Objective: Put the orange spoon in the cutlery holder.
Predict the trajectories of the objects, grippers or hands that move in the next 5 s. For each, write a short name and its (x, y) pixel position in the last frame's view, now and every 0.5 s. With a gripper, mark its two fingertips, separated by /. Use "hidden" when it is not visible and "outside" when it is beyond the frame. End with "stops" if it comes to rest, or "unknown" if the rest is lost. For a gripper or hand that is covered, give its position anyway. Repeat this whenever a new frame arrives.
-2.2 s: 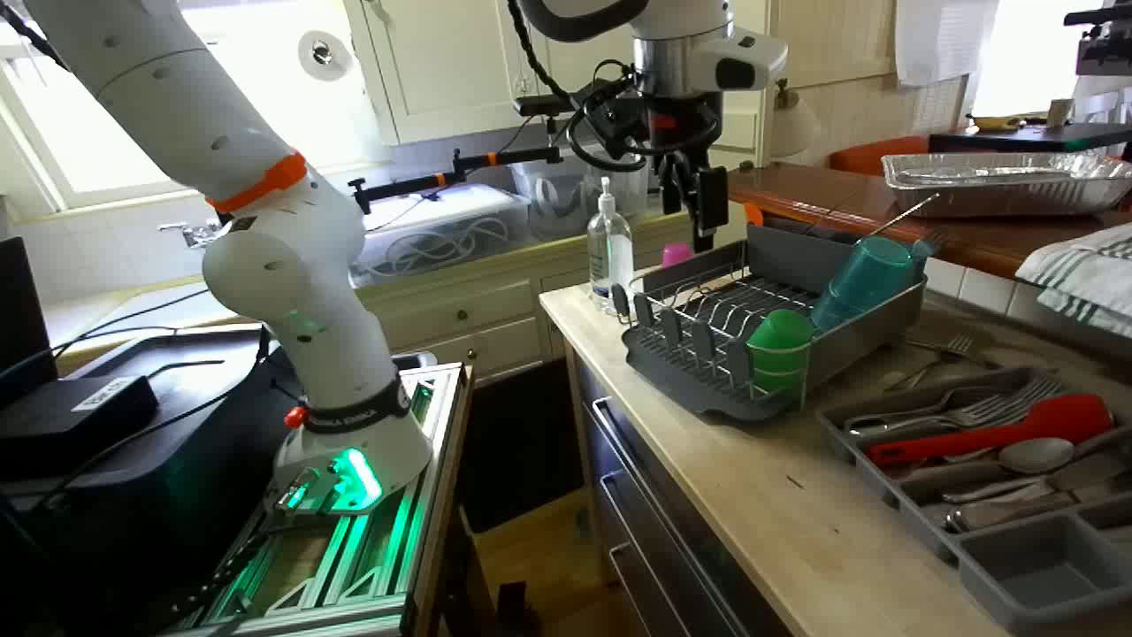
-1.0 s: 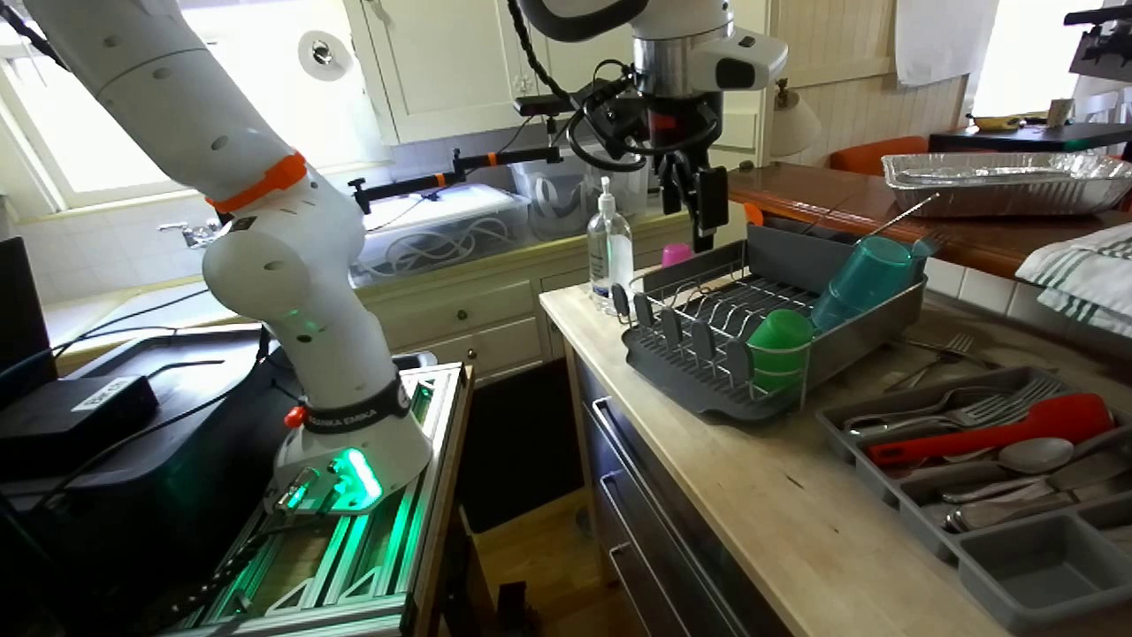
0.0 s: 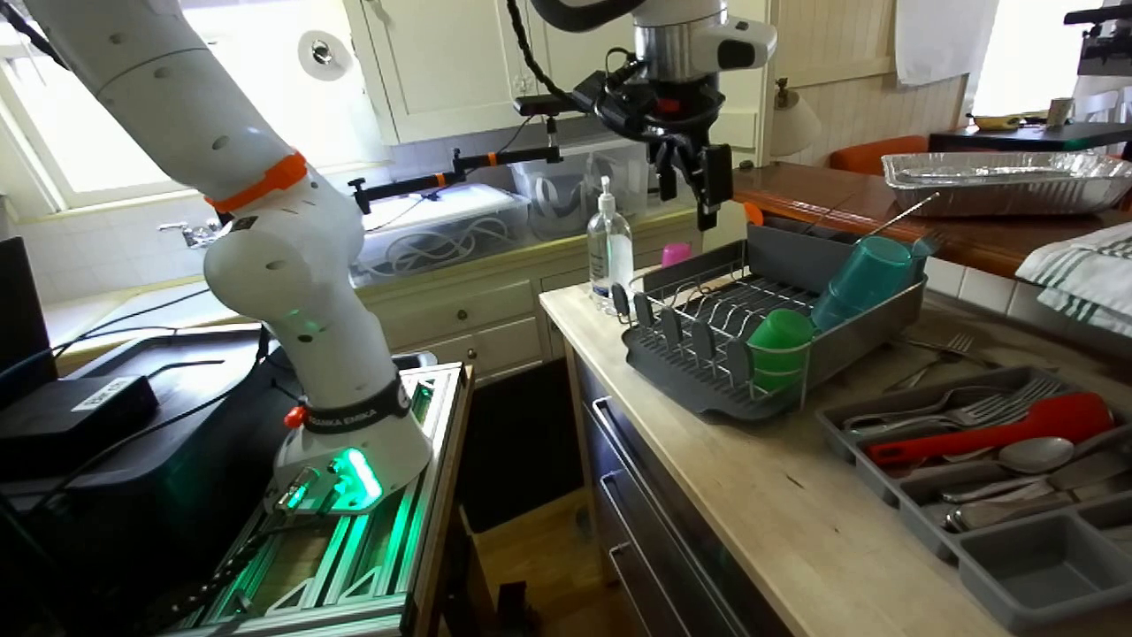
gripper: (706, 230)/(670, 203) (730, 185)/(679, 176) (777, 158)/(719, 159) (784, 158)/(726, 159) (776, 151)/(719, 158) (776, 161)/(725, 172) (781, 190)/(738, 200) (774, 187)/(736, 198) (768, 196)/(734, 206) (765, 205)/(738, 213) (758, 209)/(750, 211)

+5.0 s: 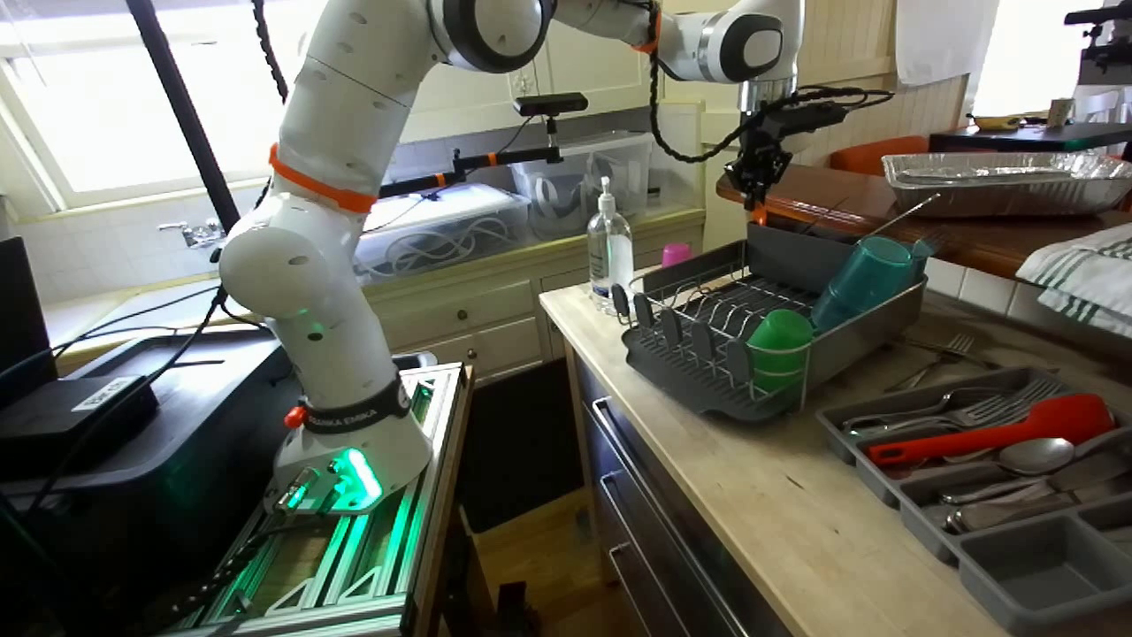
orange spoon: (771, 242) (794, 212) (818, 181) (848, 188) (893, 269) (881, 300) (894, 322) (960, 386) (980, 405) (982, 419) (978, 423)
gripper: (758, 209)/(750, 211) (789, 158)/(784, 160) (821, 92)/(815, 94) (870, 134)/(861, 136) (925, 213)/(914, 216) (914, 253)/(903, 254) (932, 280)/(921, 280) (1027, 343)/(1013, 343) (1044, 364)/(1030, 363) (1040, 379)/(1027, 378) (1040, 389)/(1013, 387)

